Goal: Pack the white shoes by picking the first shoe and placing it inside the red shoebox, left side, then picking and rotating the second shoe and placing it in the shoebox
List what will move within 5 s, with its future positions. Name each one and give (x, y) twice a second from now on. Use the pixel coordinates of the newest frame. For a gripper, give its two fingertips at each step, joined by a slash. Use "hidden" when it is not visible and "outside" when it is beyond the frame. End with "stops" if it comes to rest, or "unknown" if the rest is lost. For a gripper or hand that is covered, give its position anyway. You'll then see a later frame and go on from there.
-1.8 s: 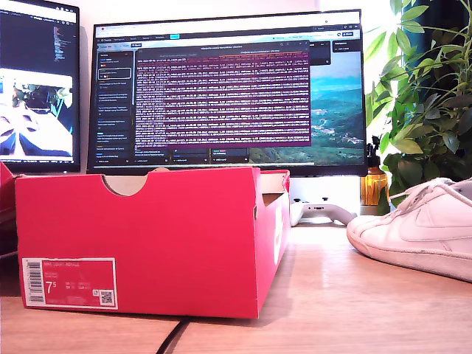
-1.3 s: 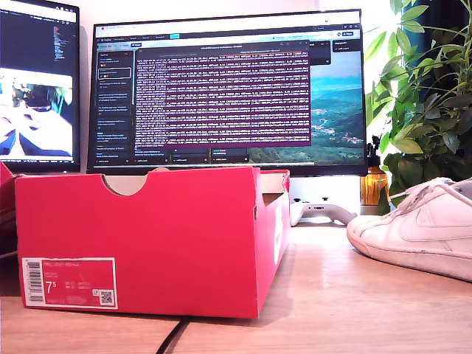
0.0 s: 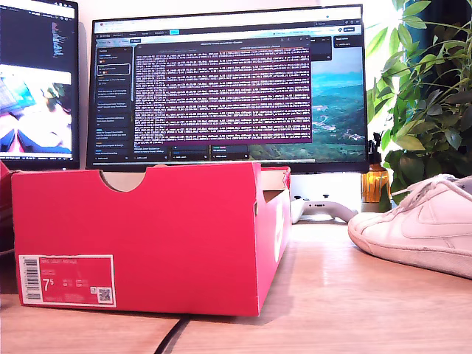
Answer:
white sneaker: (427, 229) (427, 229) (427, 229) (427, 229) (427, 229) (390, 174) (345, 105) (277, 91) (176, 156) (148, 200) (145, 218)
left gripper: outside outside (1, 229)/(15, 221) (12, 242)/(23, 236) (18, 245)/(26, 241) stops
right gripper: outside outside outside outside outside outside outside (253, 81)/(266, 88) (157, 143)/(170, 151) (129, 181)/(143, 188) (127, 195)/(140, 202)

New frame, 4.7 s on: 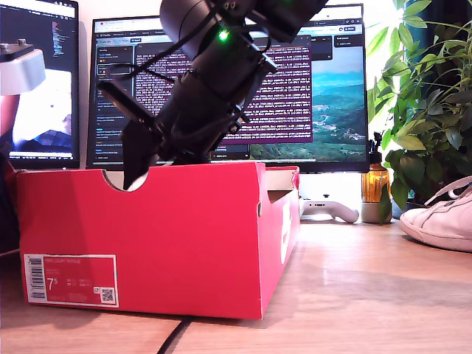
right gripper: (125, 193)/(139, 201) (121, 190)/(143, 201) (134, 165)/(165, 180) (190, 118)/(208, 133) (319, 130)/(361, 122) (423, 105)/(451, 100) outside outside outside outside outside

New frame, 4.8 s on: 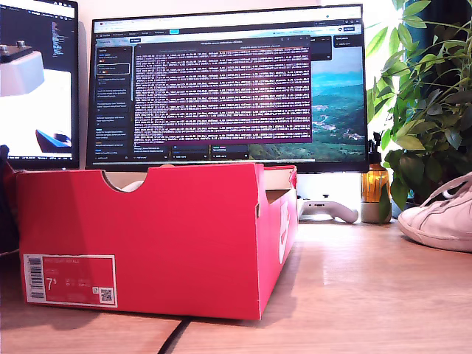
white sneaker: (444, 221) (448, 229) (420, 156) (360, 96) (300, 36) (245, 31) (230, 77) (224, 132) (228, 154) (234, 169) (239, 184)
right gripper: outside outside outside outside (317, 35)/(324, 39) (293, 50)/(300, 54) (281, 88)/(288, 92) (273, 131)/(280, 135) (268, 149)/(275, 152) (264, 160)/(271, 162) (264, 174)/(271, 176)

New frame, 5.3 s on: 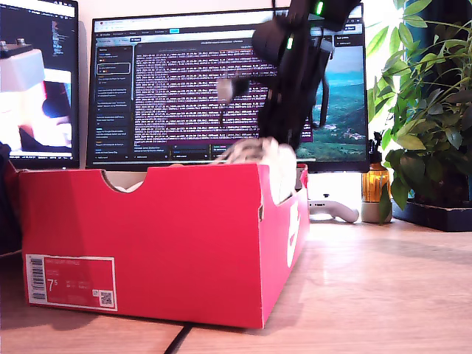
white sneaker: (240, 195) (237, 218) stops
right gripper: (268, 184)/(275, 186) (265, 206)/(272, 207) (269, 164)/(274, 164) (270, 143)/(274, 143) (309, 103)/(313, 103) (364, 66)/(367, 66) (433, 65)/(437, 65) (442, 59)/(445, 59) outside outside outside

